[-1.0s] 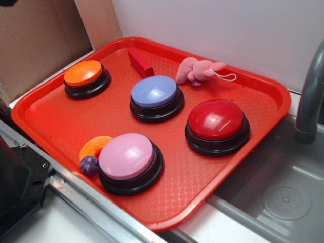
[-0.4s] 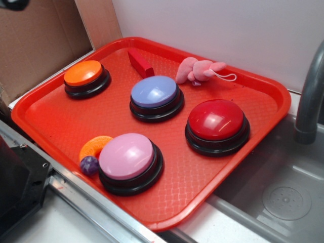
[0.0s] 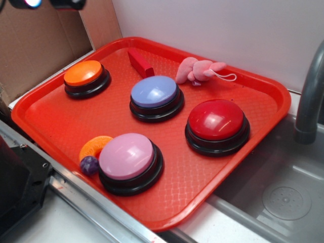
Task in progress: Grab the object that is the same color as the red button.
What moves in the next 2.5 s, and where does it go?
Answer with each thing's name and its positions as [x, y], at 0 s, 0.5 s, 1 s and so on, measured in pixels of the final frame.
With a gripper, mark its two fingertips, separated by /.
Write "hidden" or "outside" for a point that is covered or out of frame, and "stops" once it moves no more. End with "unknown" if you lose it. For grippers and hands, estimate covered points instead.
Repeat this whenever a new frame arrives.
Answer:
red rectangular block: [141, 64] [141, 64] [141, 64] [141, 64] [143, 63] [150, 62]
robot's right gripper: [42, 8]/[78, 8] [91, 27]/[130, 19] [114, 47]/[150, 35] [128, 64]/[159, 48] [139, 78]/[169, 65] [149, 74]/[167, 69]

